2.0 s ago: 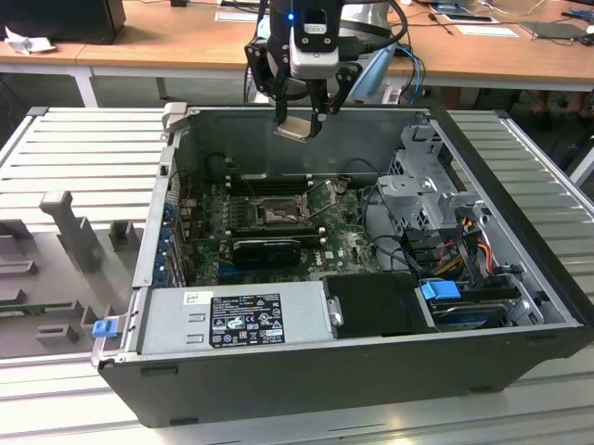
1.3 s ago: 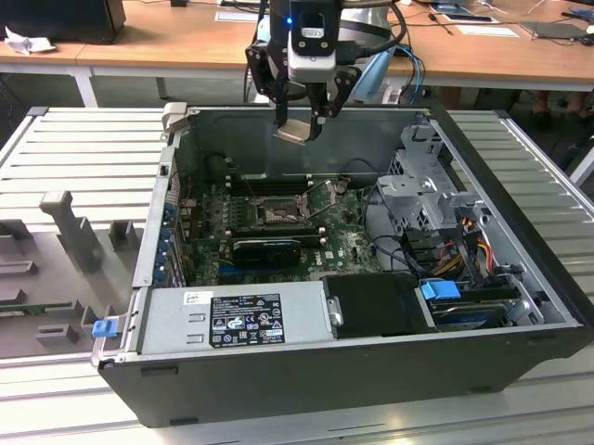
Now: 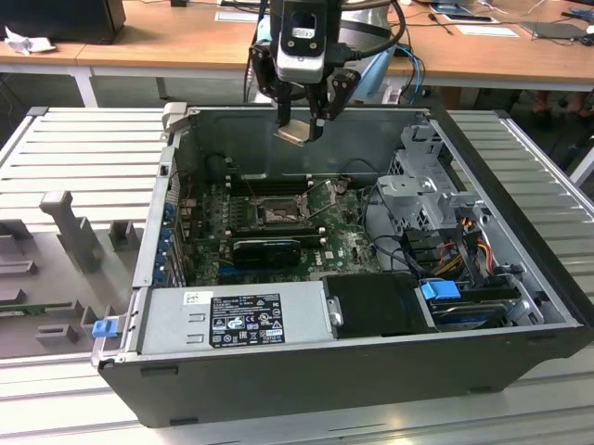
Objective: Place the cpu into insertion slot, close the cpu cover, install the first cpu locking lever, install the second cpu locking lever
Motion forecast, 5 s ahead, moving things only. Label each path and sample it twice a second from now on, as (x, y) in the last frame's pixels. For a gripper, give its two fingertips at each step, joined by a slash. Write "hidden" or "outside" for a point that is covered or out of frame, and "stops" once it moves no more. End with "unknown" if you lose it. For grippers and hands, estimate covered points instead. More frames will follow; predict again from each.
square silver CPU: (296, 133) (297, 133) (297, 134) (298, 136) (298, 137) (299, 138) (299, 139) (300, 141) (301, 142) (301, 146) (302, 150)
gripper: (313, 140)/(286, 128) (313, 142)/(287, 128) (313, 143)/(289, 129) (313, 144)/(290, 129) (313, 147)/(292, 131) (312, 149)/(294, 132) (311, 151)/(296, 133) (310, 153)/(298, 134) (309, 154)/(300, 135) (309, 157)/(301, 138) (308, 162)/(301, 143)

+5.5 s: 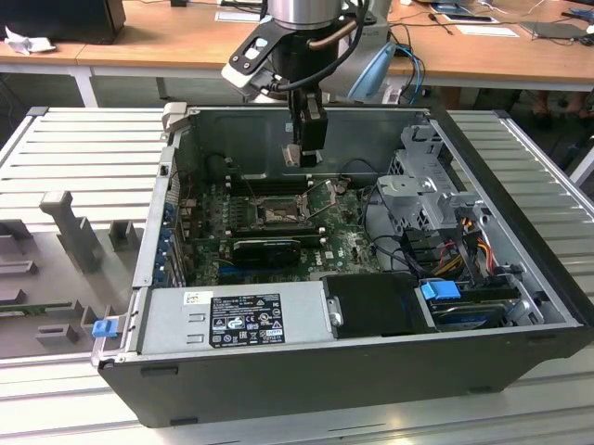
square silver CPU: (302, 155) (301, 159) (300, 163) (299, 168) (298, 172) (297, 176) (295, 182) (294, 184) (292, 187) (290, 191) (288, 196)
gripper: (308, 167)/(302, 148) (307, 171)/(301, 152) (306, 176)/(301, 156) (305, 181)/(299, 161) (304, 184)/(299, 165) (302, 191)/(297, 171) (300, 195)/(296, 176) (299, 197)/(296, 177) (297, 199)/(295, 180) (293, 203)/(291, 184) (293, 209)/(289, 189)

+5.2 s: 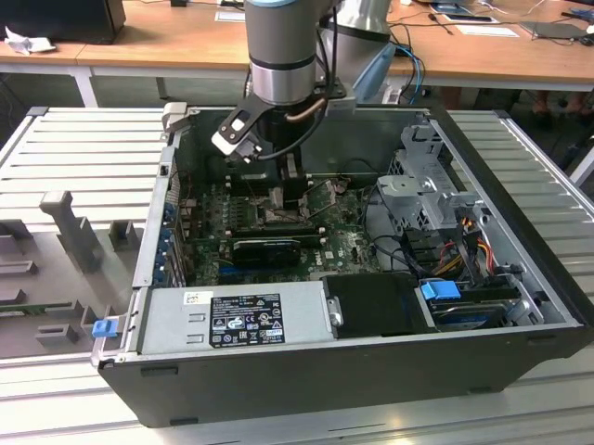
square silver CPU: (287, 197) (285, 201) (283, 204) (281, 206) stops
gripper: (290, 211)/(286, 191) (287, 213)/(284, 194) (286, 216)/(283, 197) (284, 218)/(282, 199) stops

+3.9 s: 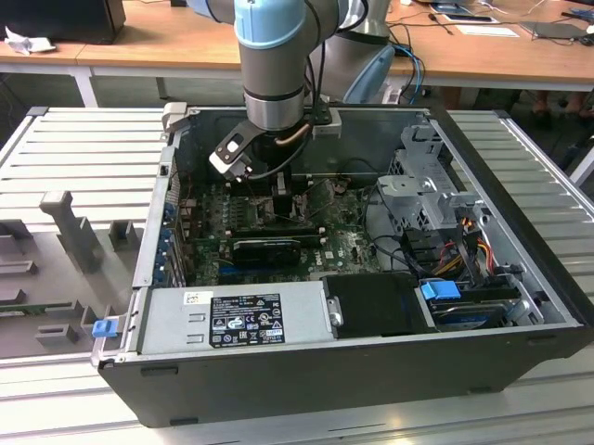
gripper: (283, 223)/(281, 204) (283, 224)/(281, 202) (283, 222)/(281, 200) (283, 214)/(281, 204) (282, 206)/(282, 206) (282, 204)/(282, 204) (282, 202)/(282, 202) (288, 202)/(288, 202) (295, 202)/(295, 202) (295, 199)/(295, 199) (296, 195)/(296, 194)

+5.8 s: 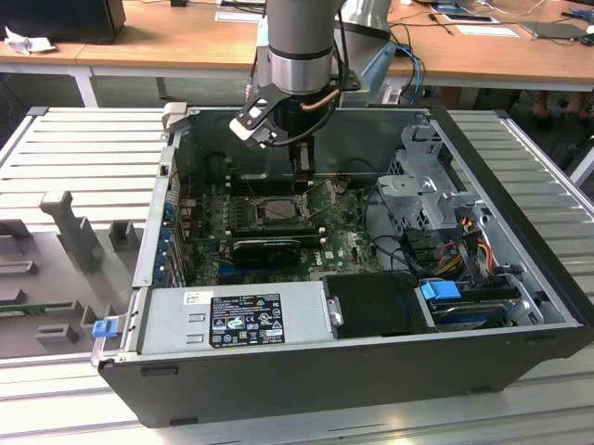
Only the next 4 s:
gripper: (302, 191)/(302, 191) (305, 188)/(305, 188) (316, 188)/(316, 187) (324, 188)/(324, 187) (332, 187)/(332, 187) (337, 188)/(337, 188) (342, 189)/(342, 188) (345, 191)/(345, 191) (345, 193)/(345, 193)

